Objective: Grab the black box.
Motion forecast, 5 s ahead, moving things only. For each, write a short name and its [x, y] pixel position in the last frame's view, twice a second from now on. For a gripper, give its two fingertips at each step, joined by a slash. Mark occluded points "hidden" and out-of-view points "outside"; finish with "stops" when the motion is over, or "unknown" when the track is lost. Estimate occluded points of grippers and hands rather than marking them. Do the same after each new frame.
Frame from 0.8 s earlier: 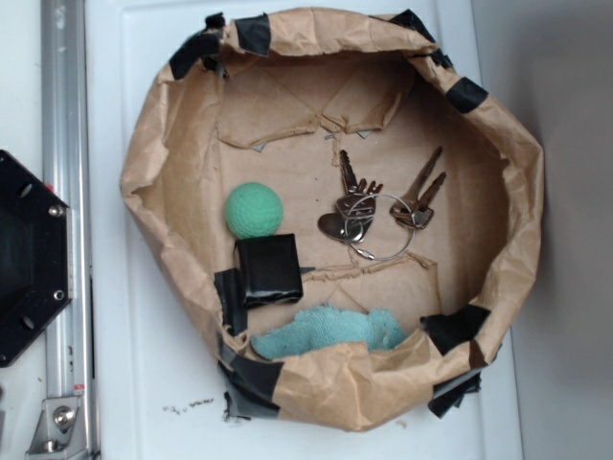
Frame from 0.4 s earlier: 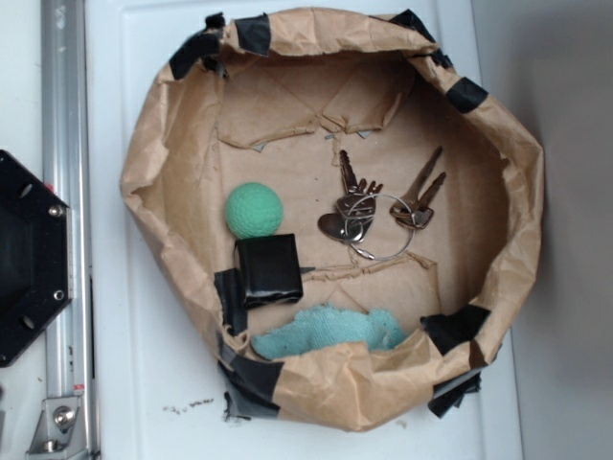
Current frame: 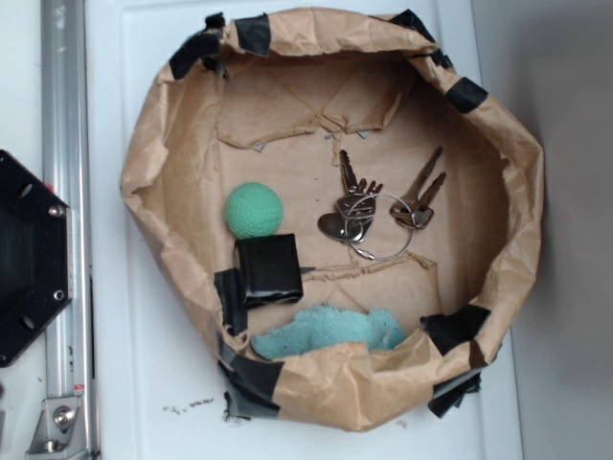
gripper: outside outside [305, 153]/[385, 190] [305, 149]/[362, 205] [296, 148]/[332, 221] [272, 160]/[310, 230] [279, 162]/[316, 230] [286, 164]/[322, 230] [258, 200]/[291, 267] [230, 236]/[260, 305] [239, 225]/[274, 283]

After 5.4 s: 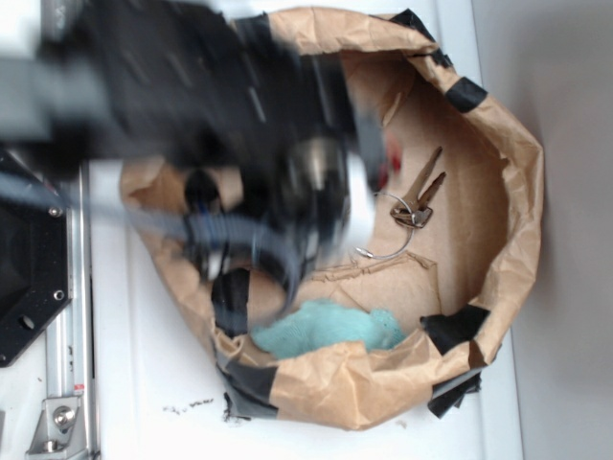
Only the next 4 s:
green ball: hidden [233, 163] hidden hidden hidden hidden [245, 183] [237, 187] [252, 190]
gripper: [247, 196]/[291, 235] [257, 61]/[332, 91] [247, 142]/[324, 180] [249, 167]/[320, 204] [251, 192]/[316, 228] [257, 188]/[320, 222] [279, 184]/[338, 214] [284, 176]/[344, 207] [284, 161]/[351, 194]

